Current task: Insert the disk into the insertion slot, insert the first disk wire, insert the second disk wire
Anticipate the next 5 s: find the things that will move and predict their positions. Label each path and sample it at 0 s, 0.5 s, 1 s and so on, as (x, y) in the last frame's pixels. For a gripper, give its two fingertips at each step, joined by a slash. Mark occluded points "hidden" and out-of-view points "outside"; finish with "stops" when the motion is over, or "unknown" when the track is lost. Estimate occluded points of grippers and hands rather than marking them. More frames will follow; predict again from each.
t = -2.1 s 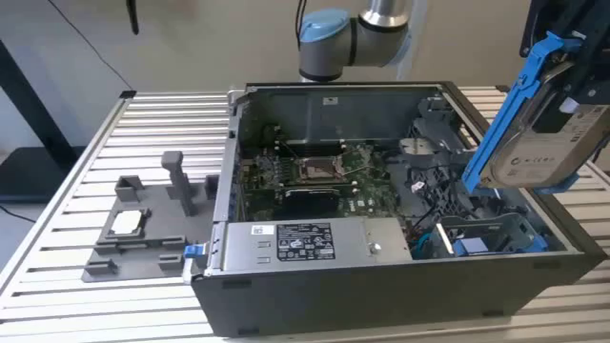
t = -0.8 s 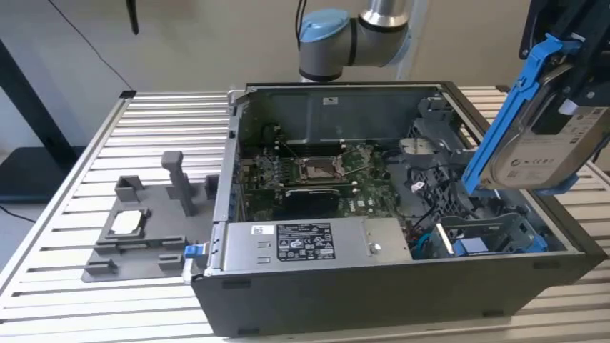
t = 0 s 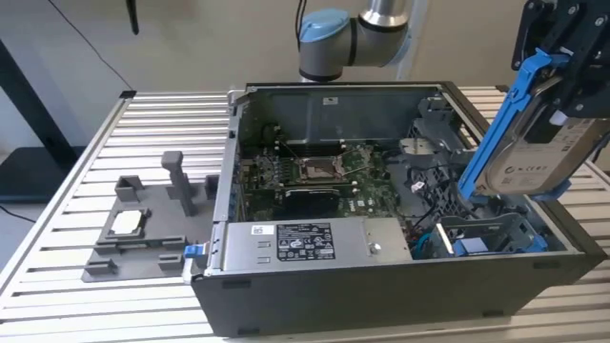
hard disk in blue caddy: (543, 134) (541, 138) (540, 141) (538, 143) (536, 147) (533, 151) (530, 155) (528, 159) (526, 162) (525, 165) (524, 167)
gripper: (522, 124)/(536, 138) (518, 129)/(532, 143) (517, 130)/(532, 144) (516, 132)/(530, 146) (512, 137)/(526, 152) (509, 142)/(523, 157) (506, 147)/(520, 161) (504, 151)/(517, 165) (503, 154)/(516, 168) (502, 157)/(514, 171) (500, 160)/(513, 174)

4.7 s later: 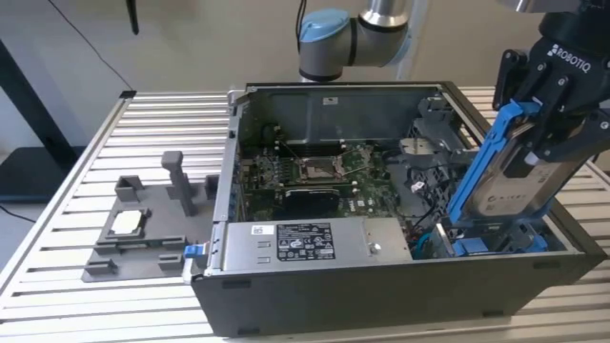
hard disk in blue caddy: (524, 166) (524, 168) (522, 171) (520, 174) (519, 176) (518, 180) (516, 183) (514, 187) (512, 191) (509, 195) (508, 198)
gripper: (501, 158)/(514, 173) (500, 161)/(512, 175) (499, 164)/(512, 178) (499, 166)/(511, 181) (497, 169)/(510, 184) (496, 172)/(508, 187) (494, 175)/(506, 190) (493, 178)/(505, 192) (490, 183)/(502, 197) (487, 188)/(498, 202) (485, 191)/(496, 205)

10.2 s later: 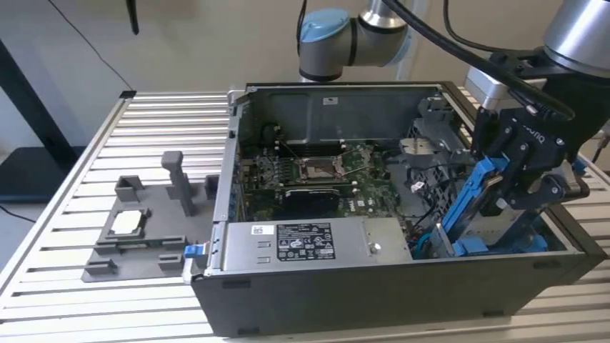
hard disk in blue caddy: (500, 206) (491, 222) (483, 238) (474, 253) stops
gripper: (478, 195)/(488, 210) (477, 192)/(491, 211) (483, 182)/(497, 202) (488, 179)/(502, 198) (496, 177)/(512, 196) (496, 174)/(511, 193) (497, 170)/(512, 188) (496, 166)/(511, 184) (493, 162)/(508, 180) stops

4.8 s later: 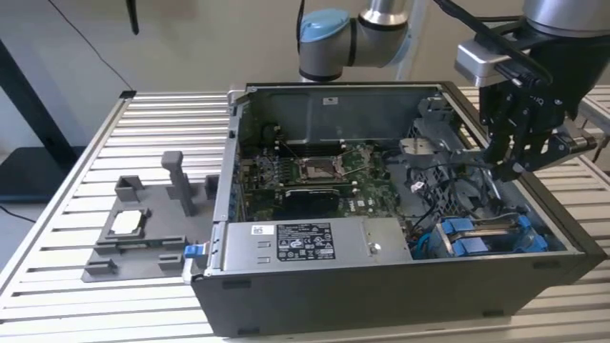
gripper: (492, 160)/(507, 177) (492, 161)/(507, 178) (492, 162)/(508, 179) (493, 163)/(508, 179) (498, 168)/(503, 174) (498, 168)/(503, 174) (498, 169)/(503, 174) (495, 170)/(501, 175) (494, 173)/(499, 178) (494, 177)/(499, 183) (495, 181)/(500, 187)

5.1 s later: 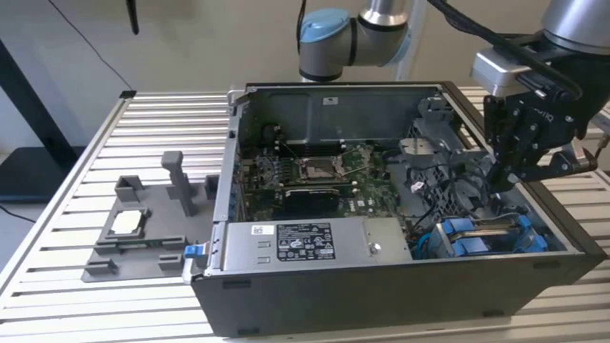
gripper: (495, 182)/(500, 187) (494, 185)/(499, 191) (496, 188)/(502, 193) (499, 190)/(504, 195) (501, 191)/(506, 197) (499, 193)/(504, 199) (498, 195)/(503, 201) (497, 197)/(502, 203) (499, 199)/(504, 205) (502, 201)/(506, 206) (503, 203)/(508, 208)

